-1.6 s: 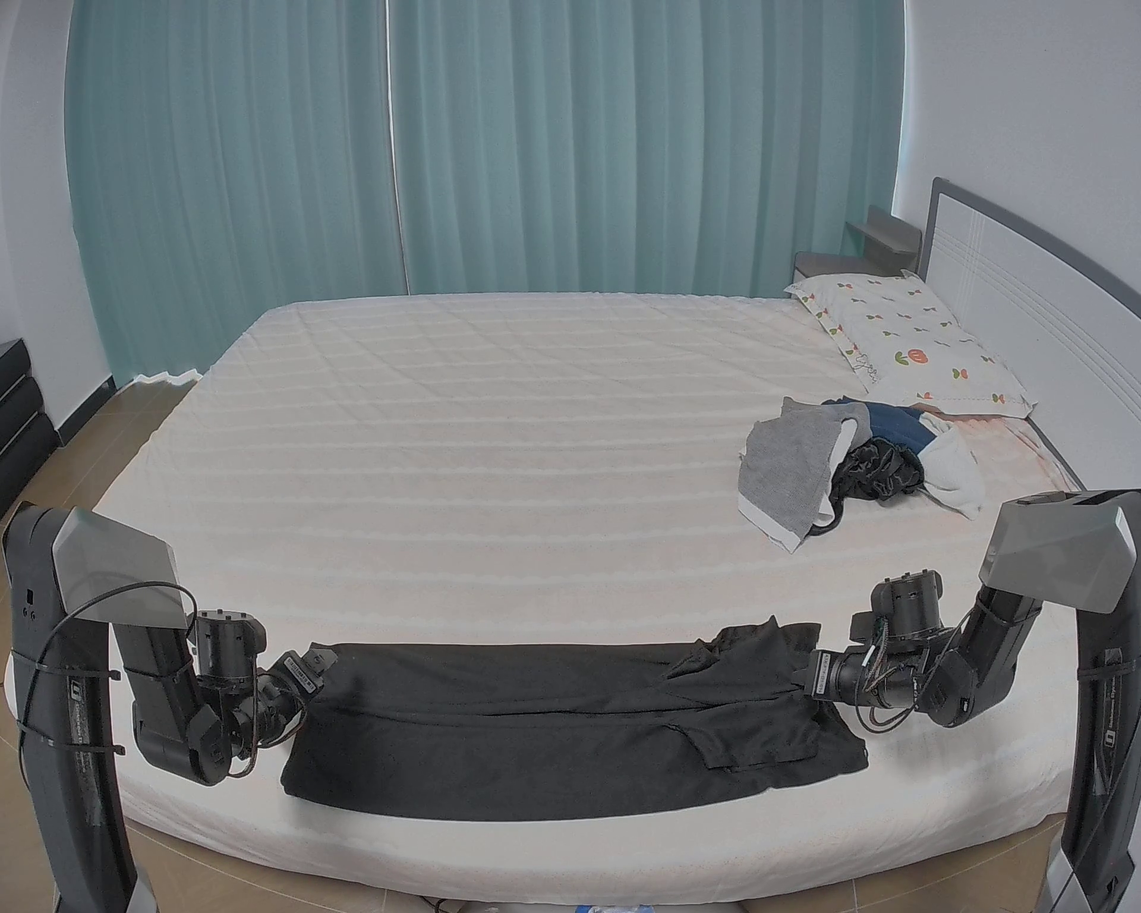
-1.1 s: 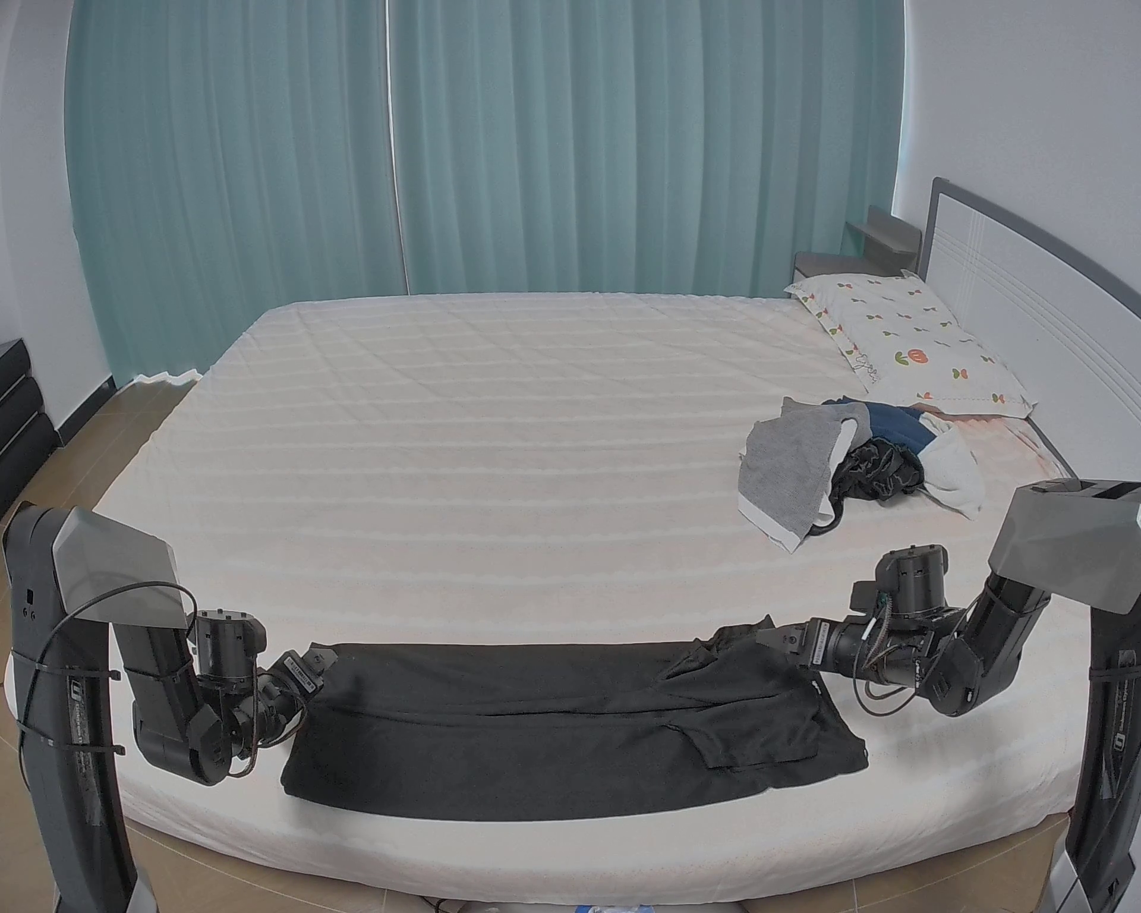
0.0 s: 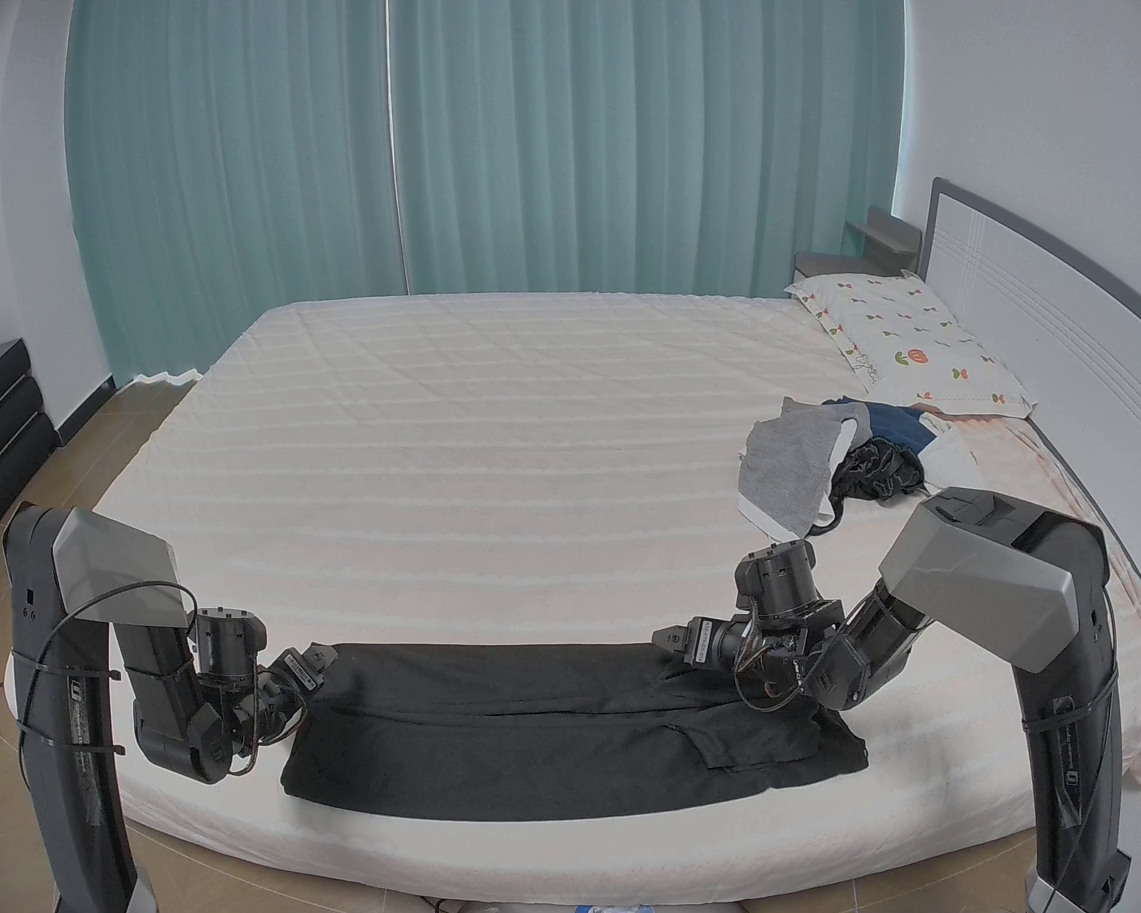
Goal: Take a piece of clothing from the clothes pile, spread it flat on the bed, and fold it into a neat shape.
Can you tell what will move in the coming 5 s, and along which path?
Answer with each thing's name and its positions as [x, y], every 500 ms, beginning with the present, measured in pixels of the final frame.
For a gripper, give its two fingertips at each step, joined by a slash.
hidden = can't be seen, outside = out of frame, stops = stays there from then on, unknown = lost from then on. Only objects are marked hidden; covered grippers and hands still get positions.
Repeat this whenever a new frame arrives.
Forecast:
black shirt: [570, 728] [570, 728] [570, 728] [571, 720] [572, 712] [572, 699] [556, 699] stops
robot's left gripper: [285, 698]/[331, 652] [285, 698]/[331, 653] [285, 698]/[331, 652] [286, 698]/[332, 652] [286, 700]/[333, 654] [290, 697]/[336, 651] [292, 694]/[340, 648] [263, 661]/[323, 630] [268, 670]/[332, 654] [284, 682]/[345, 669] [304, 683]/[333, 677]
robot's right gripper: [660, 628]/[728, 640] [689, 634]/[697, 634] [673, 625]/[693, 626] [683, 593]/[752, 612] [806, 598]/[852, 643] [850, 620]/[881, 674] [846, 630]/[876, 682] [841, 641]/[872, 692] stops

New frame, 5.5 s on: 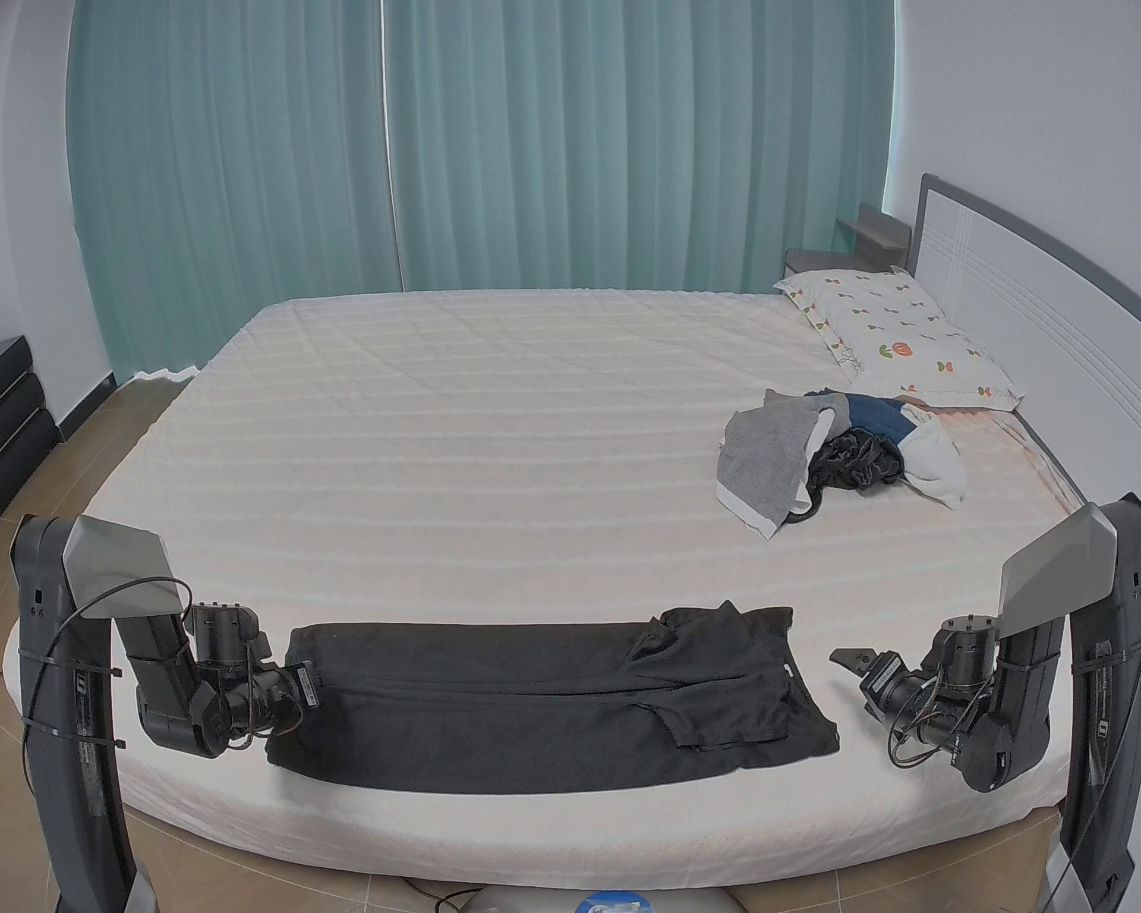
black shirt: [551, 703] [551, 697] [550, 687] [549, 678] [516, 677] [482, 676] [454, 679] [442, 683] [445, 674] [454, 660] [465, 657]
robot's left gripper: [311, 679]/[315, 678] [310, 676]/[315, 674] [312, 662]/[316, 661] [331, 646]/[336, 644] [363, 649]/[368, 647] [444, 620]/[450, 618] [501, 611]/[506, 608] [480, 643]/[551, 604] [404, 674]/[463, 621] [352, 660]/[398, 599] [330, 650]/[368, 584]

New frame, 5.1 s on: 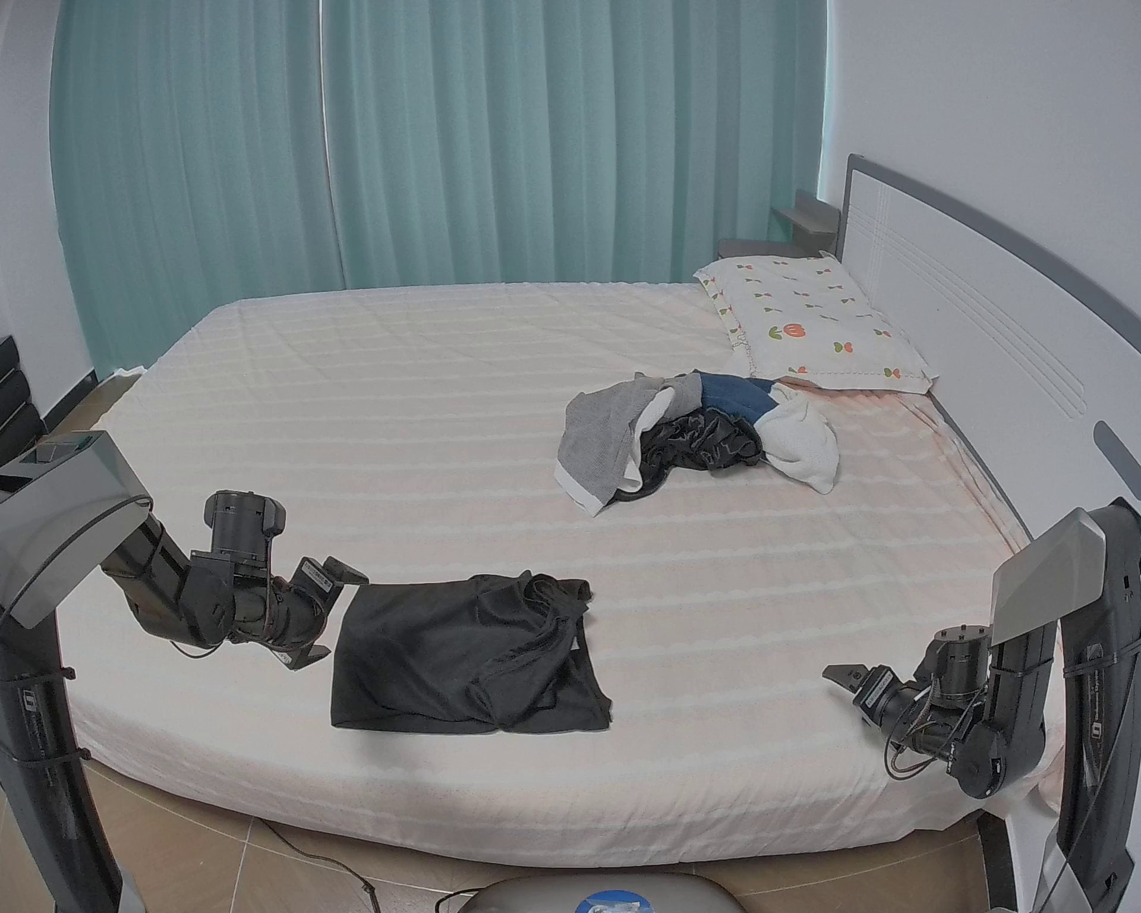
black shirt: [467, 656] [539, 659] [614, 660] [638, 680] [642, 694] stops
robot's right gripper: [830, 666]/[867, 710] [834, 656]/[871, 701] [828, 647]/[868, 691] [779, 649]/[832, 682] [705, 673]/[778, 681] [669, 699]/[748, 694] [727, 699]/[807, 695] [766, 706]/[845, 707] [744, 660]/[821, 675] [730, 670]/[800, 678] [714, 686]/[785, 690]

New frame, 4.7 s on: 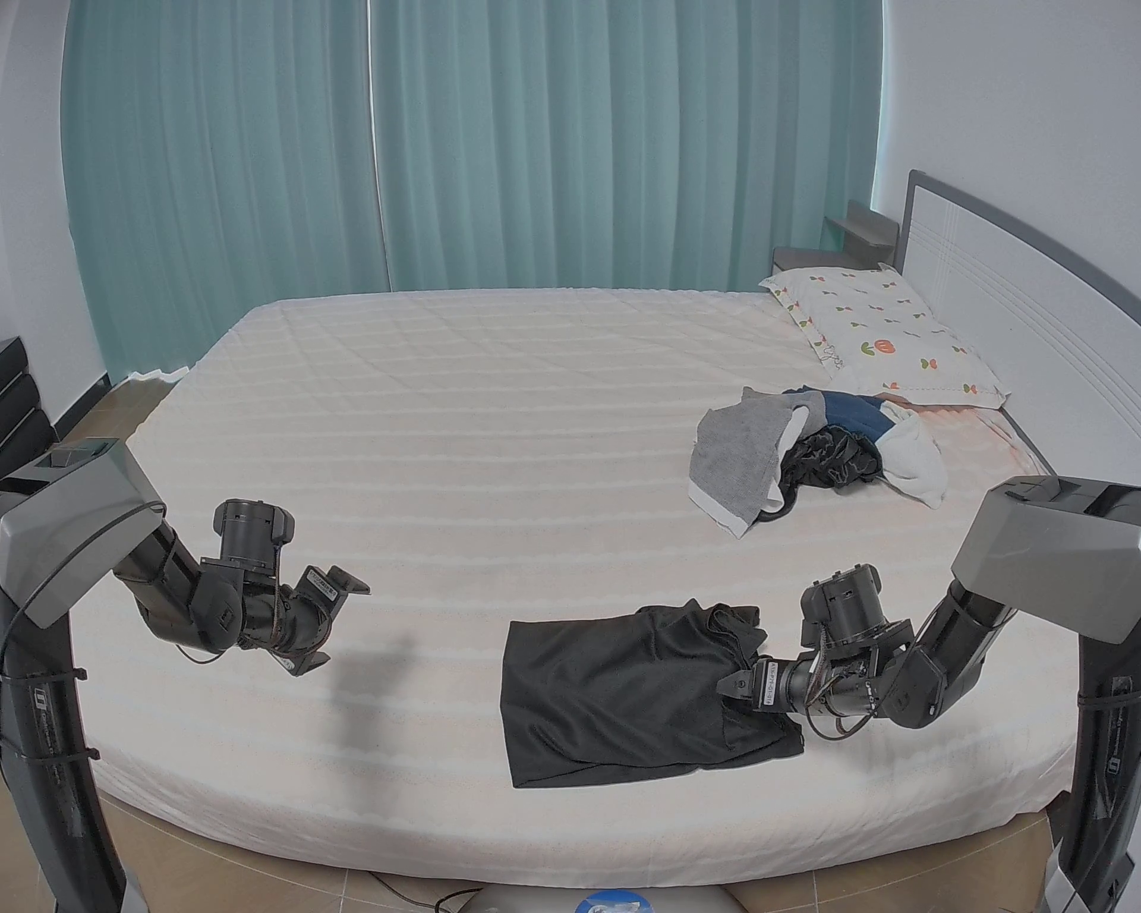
black shirt: [642, 695] [642, 695] [647, 695] [647, 695] [648, 706] [648, 716] [649, 726] [651, 722] [651, 722] [649, 700] [648, 683]
robot's right gripper: [724, 679]/[795, 685] [746, 702]/[774, 702] [790, 710]/[796, 710] [755, 641]/[823, 653] [705, 614]/[771, 635] [698, 625]/[750, 640] [747, 624]/[751, 626] [774, 612]/[777, 614] [757, 609]/[815, 639] [769, 650]/[825, 671] [747, 701]/[804, 713]

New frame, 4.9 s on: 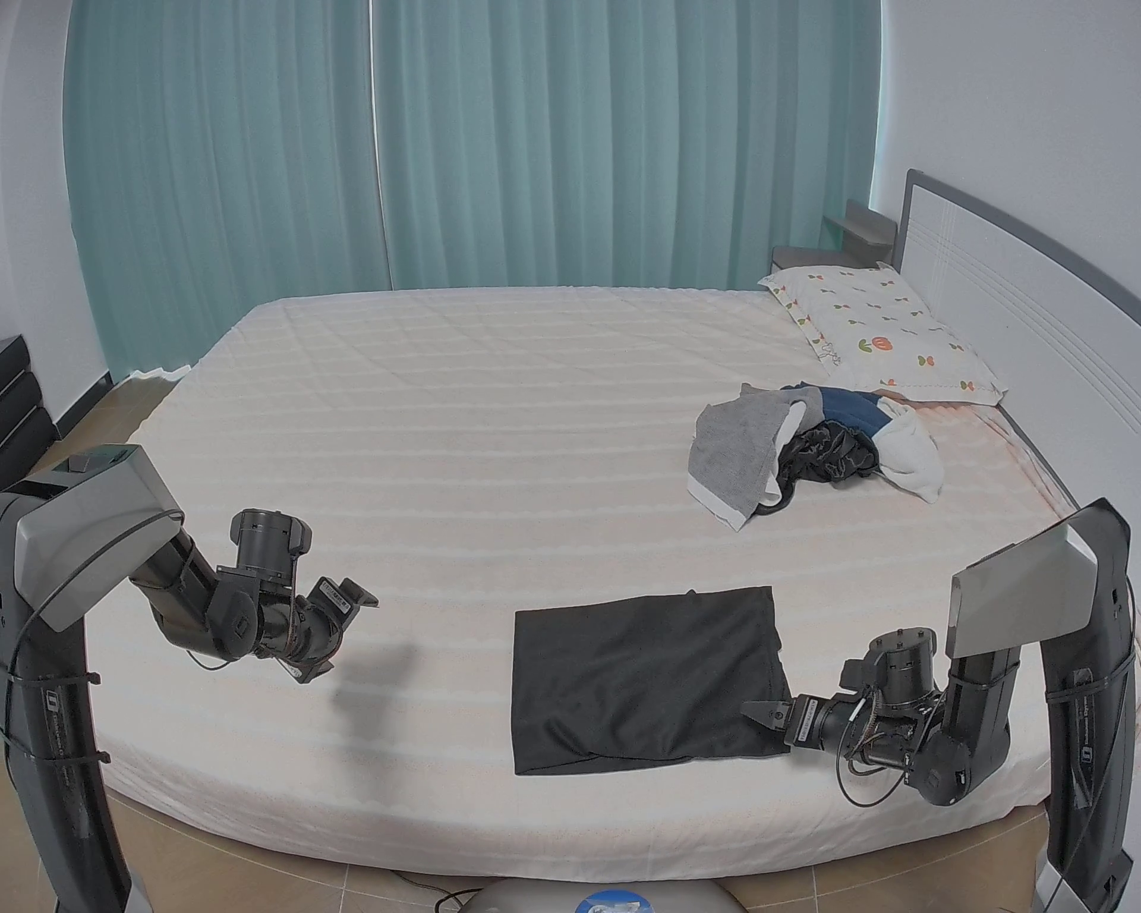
black shirt: [647, 683] [649, 683] [654, 683] [656, 693] [658, 702] [661, 707] [663, 706] [664, 701] [662, 685] [659, 670] [626, 664]
robot's right gripper: [750, 699]/[808, 711] [785, 715]/[790, 716] [796, 714]/[808, 717] [767, 652]/[820, 672] [748, 588]/[795, 619] [771, 607]/[773, 609] [790, 597]/[793, 599] [774, 586]/[813, 618] [776, 628]/[821, 660] [790, 611]/[831, 648] [794, 606]/[833, 644]

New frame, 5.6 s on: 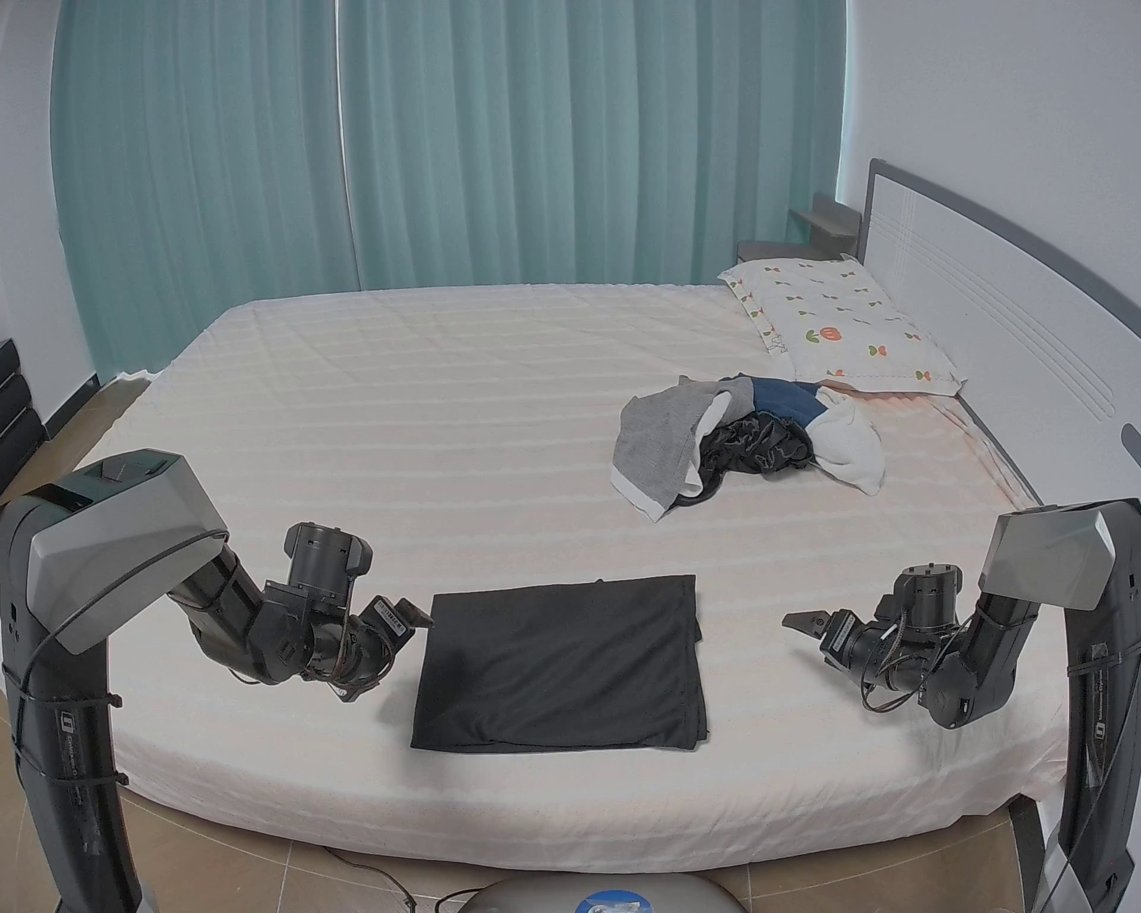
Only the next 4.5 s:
black shirt: [562, 665] [554, 674] [553, 676] [553, 676] [553, 676] [551, 676] [553, 677] [563, 681] [564, 686] [561, 690]
robot's left gripper: [374, 678]/[425, 621] [391, 673]/[454, 632] [401, 664]/[469, 648] [407, 670]/[474, 651] [442, 664]/[448, 663] [440, 664]/[444, 662] [438, 668]/[443, 667] [434, 669]/[439, 667] stops

